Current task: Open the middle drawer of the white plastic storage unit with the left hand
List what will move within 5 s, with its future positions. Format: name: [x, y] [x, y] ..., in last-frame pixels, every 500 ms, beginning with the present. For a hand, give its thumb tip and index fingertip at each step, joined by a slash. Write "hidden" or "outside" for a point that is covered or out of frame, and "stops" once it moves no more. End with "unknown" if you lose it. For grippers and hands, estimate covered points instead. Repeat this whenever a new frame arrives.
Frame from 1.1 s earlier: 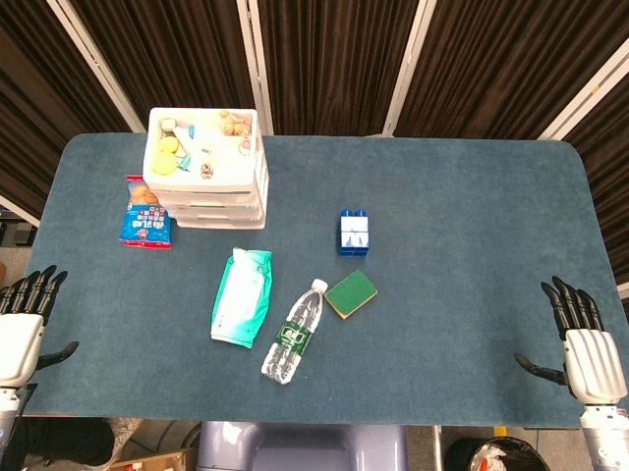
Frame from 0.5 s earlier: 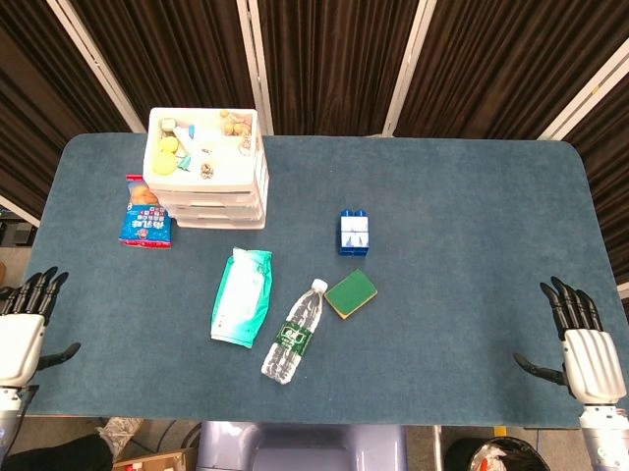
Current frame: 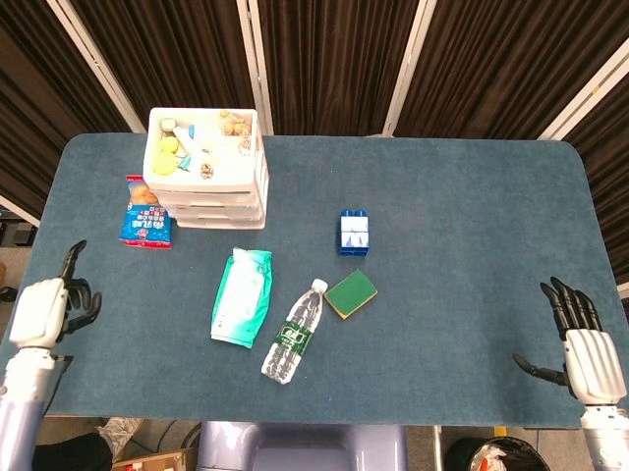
clear plastic middle drawer: [214, 184] [214, 184] [214, 184] [214, 184] [214, 184] [214, 184] [215, 185] [216, 190] [216, 196] stops
left robot hand: [99, 293]/[85, 241] [159, 263]/[153, 227] [205, 251]/[199, 221] [221, 246]/[215, 218] [233, 244]/[227, 218] [235, 242]/[230, 216] [237, 244]/[233, 218] [239, 249]/[236, 223] [235, 260]/[233, 232] [220, 271]/[224, 238] [204, 259]/[215, 234]

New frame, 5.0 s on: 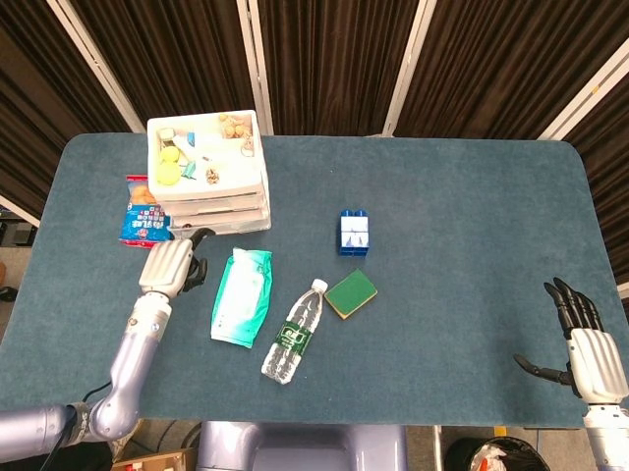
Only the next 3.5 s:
clear plastic middle drawer: [216, 196] [216, 196] [216, 198] [215, 205] [216, 212] [219, 222] [219, 231] [219, 232]
left robot hand: [204, 259]/[215, 234] [195, 247]/[201, 223] [189, 247]/[195, 226] [182, 252]/[189, 234] [183, 259]/[192, 243] [187, 269]/[196, 256] [187, 277]/[192, 253] [191, 282]/[191, 233]

